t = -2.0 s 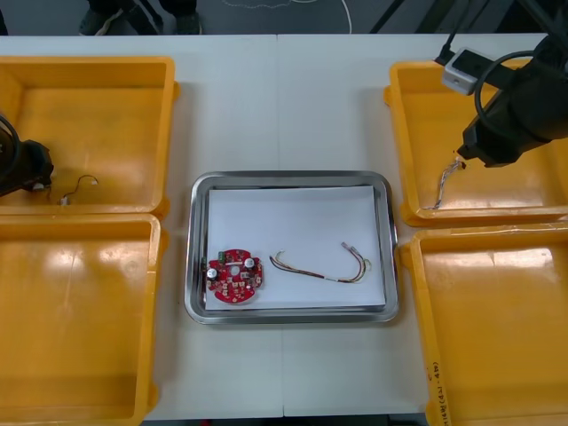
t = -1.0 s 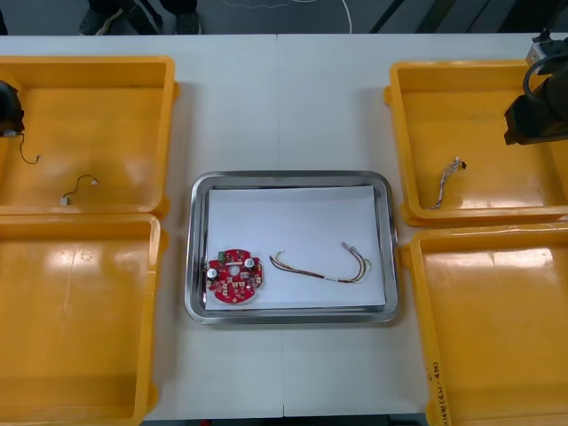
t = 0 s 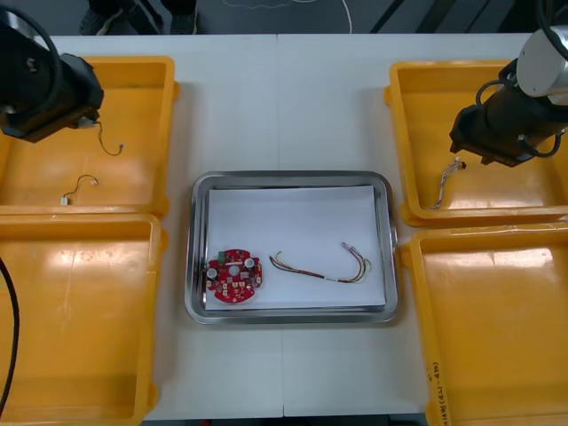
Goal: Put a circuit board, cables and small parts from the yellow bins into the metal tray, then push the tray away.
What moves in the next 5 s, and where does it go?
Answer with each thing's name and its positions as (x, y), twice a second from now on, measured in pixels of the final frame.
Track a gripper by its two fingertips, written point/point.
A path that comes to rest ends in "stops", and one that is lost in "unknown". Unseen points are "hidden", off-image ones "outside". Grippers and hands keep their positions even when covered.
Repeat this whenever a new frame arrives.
small motor with wire: (98, 134) (194, 184) (237, 208) (241, 209) (244, 214) (243, 229) (246, 233) stops
grey and white cable bundle: (446, 182) (446, 182) (446, 182) (446, 182) (444, 182) (439, 182) (437, 182) (438, 180) (445, 177) (454, 166) (453, 157)
robot's left gripper: (96, 115)/(84, 121) (197, 164)/(184, 167) (239, 190)/(226, 191) (240, 197)/(228, 199) (245, 197)/(234, 199) (246, 215)/(235, 217) (254, 216)/(231, 219) (260, 210)/(232, 213) (236, 170)/(205, 178) (198, 145)/(167, 154) (130, 137)/(98, 139)
robot's right gripper: (450, 151)/(477, 161) (444, 163)/(469, 174) (435, 165)/(459, 177) (423, 174)/(446, 186) (419, 176)/(442, 189) (427, 183)/(428, 184) (427, 184)/(428, 184) (428, 184)/(429, 185) (437, 178)/(438, 178) (447, 160)/(447, 160) (454, 153)/(454, 153)

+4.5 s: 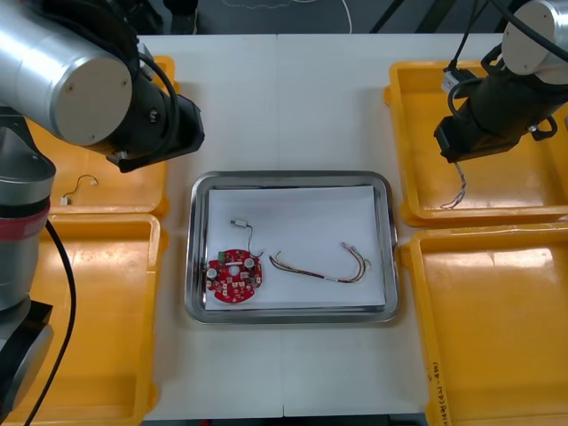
grey and white cable bundle: (454, 166) (453, 157) (452, 147) (412, 152) (348, 177) (328, 194) (328, 206) (329, 212) stops
robot's left gripper: (198, 145)/(167, 154) (130, 137)/(98, 139) (80, 149)/(48, 151) (75, 171)/(45, 175) (85, 169)/(57, 174) (92, 177)/(64, 182) (90, 178)/(64, 183) (91, 180)/(65, 184) (90, 191)/(64, 195) (79, 192)/(73, 194) (78, 187)/(77, 187)
robot's right gripper: (447, 160)/(447, 160) (454, 153)/(454, 153) (440, 143)/(441, 142) (403, 148)/(403, 147) (346, 177)/(346, 176) (323, 196)/(323, 195) (321, 208)/(321, 207) (320, 222)/(320, 206) (320, 227)/(320, 200) (329, 228)/(329, 201) (352, 193)/(356, 164)

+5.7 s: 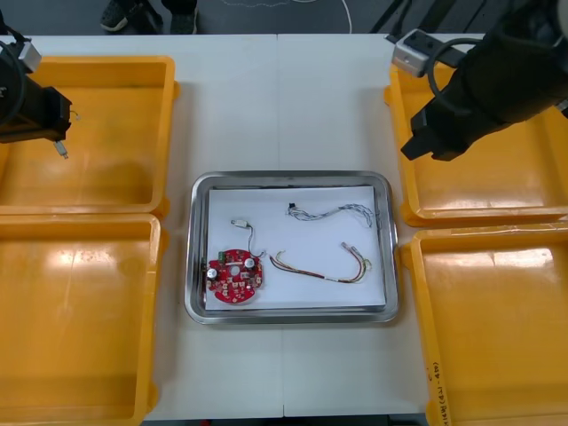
small motor with wire: (63, 133) (59, 114) (62, 124) (64, 133) (71, 143) (93, 156) (105, 162) stops
robot's left gripper: (67, 135)/(66, 135) (62, 116)/(62, 116) (59, 136)/(59, 136) (67, 131)/(67, 131) (67, 142)/(67, 142) (86, 149)/(59, 140) (84, 149)/(56, 140) (90, 165)/(63, 164) (109, 160)/(83, 160) (121, 165)/(96, 165) (120, 170)/(96, 170)
robot's right gripper: (403, 156)/(423, 136) (451, 198)/(478, 187) (478, 238)/(507, 232) (492, 269)/(524, 266) (506, 269)/(540, 266) (500, 266)/(534, 264) stops

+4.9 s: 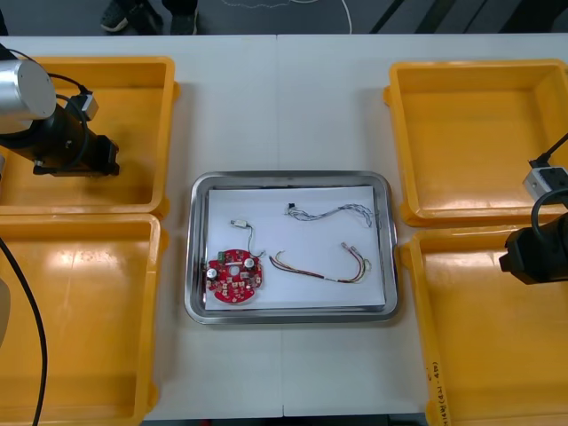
small motor with wire: (105, 162) (102, 155) (100, 148) (110, 144) (139, 144) (168, 145) (220, 165) (248, 193) (248, 208) (250, 214) (250, 214)
robot's left gripper: (121, 171)/(96, 171) (111, 169)/(105, 169) (110, 171)/(104, 171) (98, 140)/(91, 139) (122, 131)/(115, 132) (183, 155)/(175, 156) (245, 180)/(238, 182) (266, 204)/(259, 206) (267, 217)/(261, 219) (275, 222)/(261, 225) (282, 221)/(255, 226)

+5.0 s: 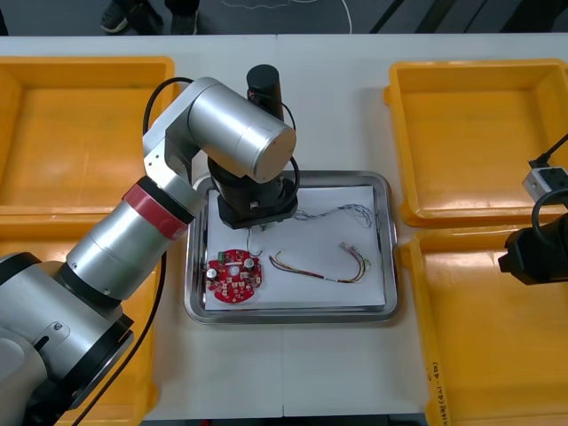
robot's left gripper: (282, 221)/(255, 226) (281, 195)/(250, 200) (219, 159)/(188, 166) (147, 152)/(117, 156) (93, 176)/(61, 182) (57, 210)/(25, 210) (36, 230)/(3, 231) (34, 235)/(0, 236) stops
robot's right gripper: (497, 267)/(530, 264) (495, 269)/(528, 265) (491, 271)/(523, 267) (486, 273)/(517, 265) (459, 286)/(488, 270) (409, 298)/(431, 274) (367, 297)/(379, 267) (341, 313)/(347, 280) (318, 317)/(322, 284) (306, 322)/(309, 290) (302, 331)/(302, 300)

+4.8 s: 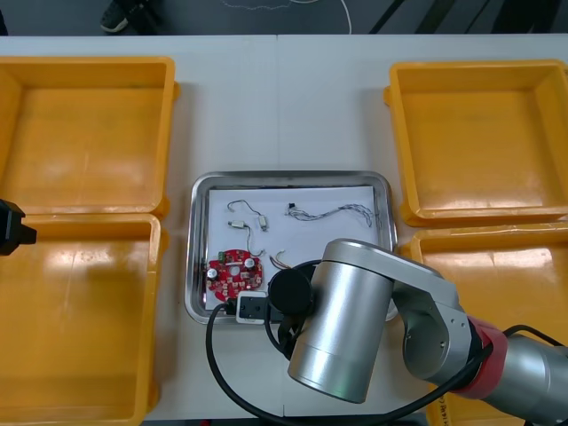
small motor with wire: (245, 235) (245, 235) (246, 228) (246, 223) (244, 216) (242, 208) (248, 190) (255, 169) (252, 154) (246, 136) (243, 125)
small motor with wire: (250, 213) (250, 213) (252, 207) (252, 202) (250, 196) (248, 187) (255, 172) (263, 152) (259, 136) (254, 119) (251, 109)
grey and white cable bundle: (329, 213) (329, 213) (330, 209) (330, 205) (327, 196) (325, 185) (331, 170) (336, 155) (335, 138) (328, 123) (324, 114)
metal tray: (291, 248) (291, 248) (291, 242) (291, 236) (289, 228) (288, 217) (294, 200) (298, 181) (296, 163) (291, 147) (288, 137)
red circuit board: (234, 276) (234, 276) (234, 268) (234, 263) (232, 256) (232, 247) (239, 230) (243, 207) (242, 189) (236, 171) (233, 161)
multicoloured cable bundle: (323, 269) (323, 269) (323, 263) (323, 258) (321, 250) (319, 239) (325, 222) (329, 203) (328, 185) (321, 167) (317, 157)
robot's right gripper: (302, 327)/(303, 295) (300, 331)/(301, 299) (299, 319)/(299, 307) (296, 312)/(296, 301) (296, 302)/(296, 292) (296, 288)/(296, 280) (303, 269)/(303, 262) (305, 248)/(305, 241) (302, 229)/(302, 222) (293, 211)/(294, 204) (287, 194)/(288, 187)

